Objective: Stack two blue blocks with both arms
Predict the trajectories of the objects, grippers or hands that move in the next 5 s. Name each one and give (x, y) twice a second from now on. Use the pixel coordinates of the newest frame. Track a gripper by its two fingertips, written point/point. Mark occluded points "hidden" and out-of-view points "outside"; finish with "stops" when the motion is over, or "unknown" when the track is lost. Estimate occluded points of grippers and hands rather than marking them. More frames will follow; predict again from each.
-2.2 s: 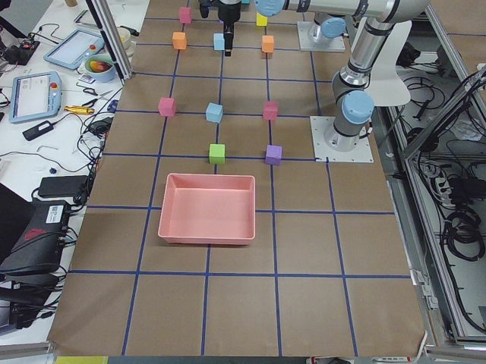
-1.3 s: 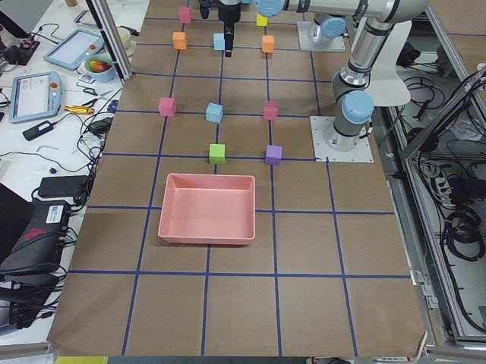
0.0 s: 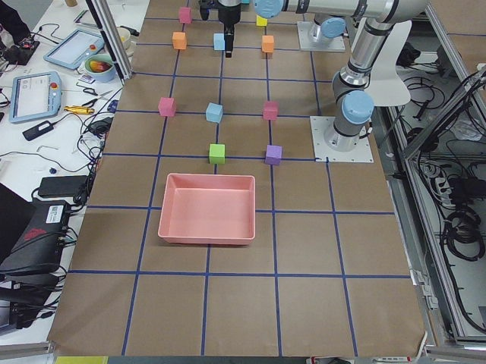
left gripper: (229, 58)/(229, 53) (229, 58)/(229, 53) (228, 58)/(228, 54) (227, 59)/(227, 54) (226, 59)/(226, 55) (223, 61)/(223, 57) (213, 79)/(210, 74) (209, 92)/(205, 87) (210, 103)/(205, 98) (210, 113)/(205, 108) (209, 111)/(204, 106)

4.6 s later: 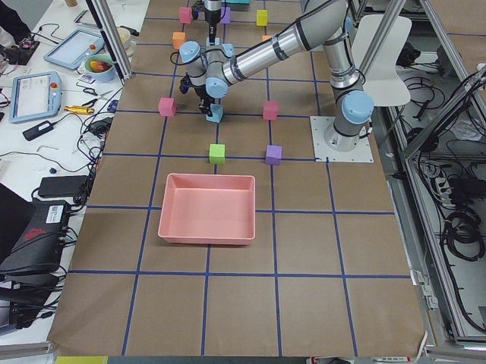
light blue block: (214, 113) (213, 106) (212, 101) (210, 97) (212, 88) (215, 76) (219, 64) stops
light blue block: (213, 45) hidden hidden (219, 74) stops
left gripper: (210, 116)/(205, 111) (209, 109)/(204, 104) (208, 103)/(203, 98) (206, 99)/(202, 94) (208, 91)/(205, 85) (213, 79)/(210, 73) (217, 68)/(216, 61) (218, 65)/(218, 58) (218, 67)/(217, 59) (217, 69)/(217, 60) (220, 65)/(218, 57)
right gripper: (212, 45)/(213, 39) (215, 56)/(216, 51) (218, 64)/(218, 58) (217, 61)/(217, 55) outside outside outside outside outside outside outside

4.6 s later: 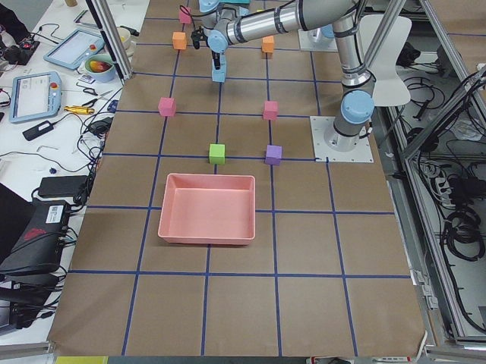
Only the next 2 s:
left gripper: (217, 69)/(216, 61) (220, 63)/(219, 56) (224, 57)/(222, 51) (226, 57)/(224, 51) (227, 63)/(227, 57)

